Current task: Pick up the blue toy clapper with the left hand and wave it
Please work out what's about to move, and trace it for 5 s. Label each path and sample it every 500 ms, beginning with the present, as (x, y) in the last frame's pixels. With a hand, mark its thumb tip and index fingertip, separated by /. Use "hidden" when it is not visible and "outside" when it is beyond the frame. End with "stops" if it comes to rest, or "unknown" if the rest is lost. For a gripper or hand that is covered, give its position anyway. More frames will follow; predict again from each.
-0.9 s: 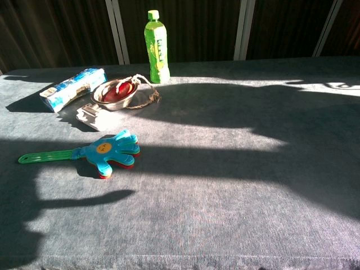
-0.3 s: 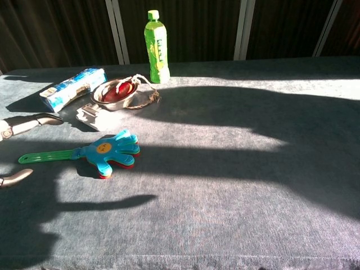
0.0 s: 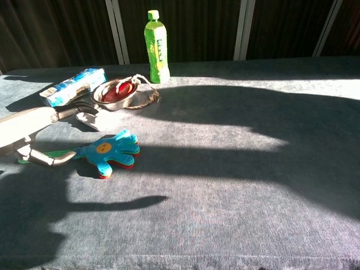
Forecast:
blue hand-shaped toy clapper: (94, 153) (94, 153) (94, 153) (93, 153) (95, 148) (100, 140) (82, 81) (40, 35) (73, 85) (45, 41) (14, 9)
left robot hand: (75, 153)/(98, 112) (78, 156)/(98, 131) (73, 161)/(88, 145) (76, 160)/(87, 145) (79, 153)/(88, 139) (83, 145)/(91, 131) (66, 99)/(77, 99) (33, 53)/(45, 59) (58, 94)/(70, 87) (36, 55)/(50, 56) (5, 29)/(24, 27)

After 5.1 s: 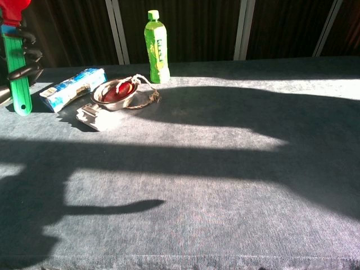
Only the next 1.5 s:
blue hand-shaped toy clapper: (10, 7) (89, 103) (102, 126) (103, 141)
left robot hand: (1, 28)/(20, 24) (71, 110)/(80, 97) (85, 129)/(93, 118) (86, 133)/(100, 100)

